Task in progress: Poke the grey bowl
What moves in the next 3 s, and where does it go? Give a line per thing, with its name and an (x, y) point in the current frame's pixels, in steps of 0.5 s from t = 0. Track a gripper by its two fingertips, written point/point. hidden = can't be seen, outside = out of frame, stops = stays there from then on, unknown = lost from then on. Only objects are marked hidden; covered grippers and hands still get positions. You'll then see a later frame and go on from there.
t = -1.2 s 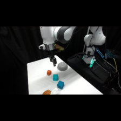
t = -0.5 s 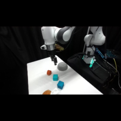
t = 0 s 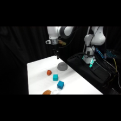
black robot gripper: (58, 59)/(55, 55) (59, 55)/(58, 53) (59, 56)/(59, 55) (61, 59)/(60, 59) (61, 59)/(60, 58) stops

